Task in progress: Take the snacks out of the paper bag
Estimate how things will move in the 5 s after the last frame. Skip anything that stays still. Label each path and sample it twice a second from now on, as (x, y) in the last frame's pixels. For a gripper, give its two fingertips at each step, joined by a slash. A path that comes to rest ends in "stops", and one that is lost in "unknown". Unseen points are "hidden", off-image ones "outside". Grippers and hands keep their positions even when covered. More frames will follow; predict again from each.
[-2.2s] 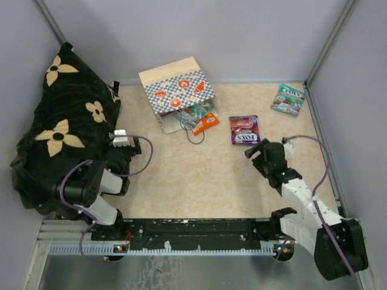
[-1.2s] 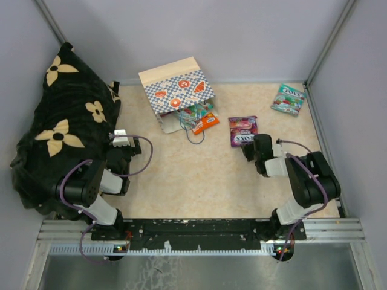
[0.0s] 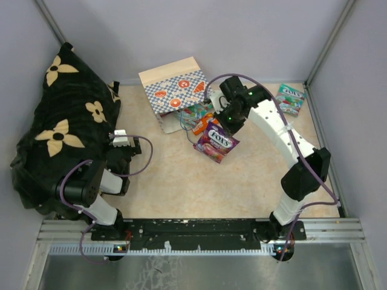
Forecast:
purple candy packet: (216, 143) (227, 142) (227, 144) (227, 144) (227, 141) (229, 136) (230, 134) (243, 124) (244, 116) (248, 117) (244, 113)
robot's right gripper: (227, 136)/(227, 135) (235, 132)/(239, 127) (237, 108)/(257, 107) (220, 136)/(236, 143) (216, 135)/(234, 135) (211, 121)/(230, 119) (218, 142)/(238, 142) (231, 131)/(250, 133) (237, 111)/(255, 109) (238, 109)/(256, 115) (244, 114)/(256, 124)

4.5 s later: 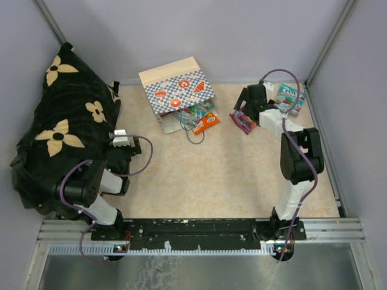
purple candy packet: (248, 117) (244, 112) (239, 107) (230, 99) stops
teal candy packet: (194, 112) (194, 112) (194, 112) (194, 112) (194, 112) (194, 112) (194, 112) (194, 112) (194, 113) (202, 125) (244, 140)
robot's right gripper: (239, 107)/(257, 115) (244, 115)/(256, 124) (233, 109)/(249, 114) (224, 102)/(241, 99) (228, 94)/(244, 101) (206, 124)/(211, 133) (204, 111)/(207, 119) (202, 108)/(205, 115) (200, 110)/(200, 110) (207, 119)/(207, 119) (251, 134)/(252, 134)

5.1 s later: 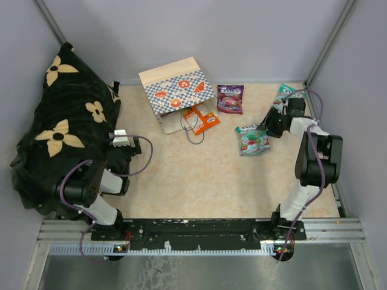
teal candy packet: (253, 140) (256, 140) (267, 140) (278, 139) (281, 138) (281, 137) (281, 138) (282, 136) (286, 134) stops
robot's right gripper: (257, 129)/(264, 133) (239, 124)/(256, 126) (252, 136)/(268, 140) (268, 136)/(285, 141) (279, 113)/(285, 116) (275, 134)/(275, 134) (276, 133)/(288, 140) (278, 137)/(289, 144) (269, 126)/(283, 134) (214, 124)/(219, 133) (205, 119)/(206, 124)

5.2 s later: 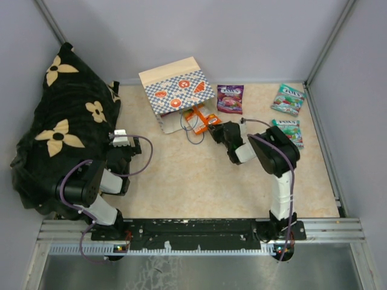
orange candy packet: (201, 117) (233, 139) (258, 168) (269, 169) (249, 165) (229, 160) stops
robot's left gripper: (116, 139)/(135, 137) (116, 139)/(135, 137) (116, 139)/(135, 137) (116, 139)/(135, 137) (116, 139)/(135, 137) (116, 139)/(135, 137) (116, 139)/(135, 137) (116, 139)/(135, 137) (116, 139)/(135, 137) (141, 118)/(162, 122) (172, 126)/(188, 134)
robot's right gripper: (208, 125)/(208, 125) (229, 121)/(229, 121) (263, 154)/(263, 154) (261, 157)/(261, 157) (217, 155)/(218, 155) (199, 139)/(218, 131) (208, 126)/(225, 128) (202, 112)/(204, 123) (195, 104)/(196, 116) (191, 98)/(193, 110) (192, 102)/(192, 102)

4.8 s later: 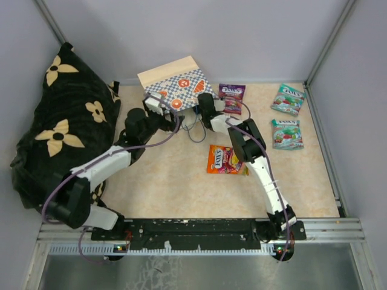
green snack packet: hidden hidden (199, 125) (193, 142) (174, 168) (174, 168) (182, 163) stops
green snack packet: hidden hidden hidden (187, 97) (187, 97) (187, 97) (187, 97) (187, 97) (186, 97) (185, 98) (197, 133)
robot's left gripper: (167, 109)/(184, 116) (173, 129)/(187, 138) (183, 120)/(194, 125) (188, 96)/(188, 96) (183, 96)/(183, 96) (181, 96)/(181, 96) (179, 98)/(179, 98) (180, 98)/(180, 98) (181, 99)/(181, 99) (179, 99)/(179, 99) (176, 95)/(176, 95)
robot's right gripper: (191, 98)/(192, 101) (199, 116)/(199, 116) (208, 125)/(208, 125) (190, 139)/(191, 139) (180, 165)/(181, 164) (178, 164)/(180, 164) (193, 127)/(203, 133) (190, 102)/(192, 113) (190, 100)/(193, 109) (190, 105)/(190, 106) (194, 117)/(194, 117)

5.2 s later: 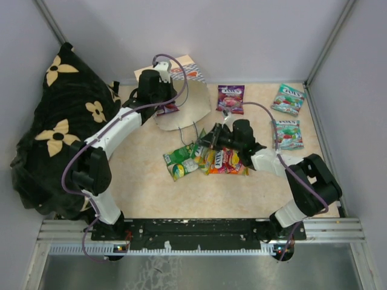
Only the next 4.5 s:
green snack packet: (204, 152) (164, 149) (178, 159) (174, 164) stops
purple candy packet: (165, 103) (165, 103) (165, 103) (165, 103) (164, 103) (164, 104) (165, 105) (193, 110) (205, 119) (225, 129)
robot's left gripper: (175, 93)/(175, 93) (175, 93)/(175, 93) (174, 93)/(174, 93) (172, 91)/(172, 91) (173, 92)/(173, 92) (173, 93)/(173, 93) (173, 95)/(173, 95) (167, 96)/(167, 96) (167, 97)/(167, 97) (167, 100)/(167, 100)
robot's right gripper: (196, 142)/(196, 142) (173, 146)/(173, 146) (193, 167)/(194, 167) (193, 140)/(209, 140) (173, 113)/(178, 124) (170, 112)/(173, 121) (168, 113)/(168, 113) (196, 102)/(196, 102) (206, 109)/(206, 109) (227, 120)/(228, 120)

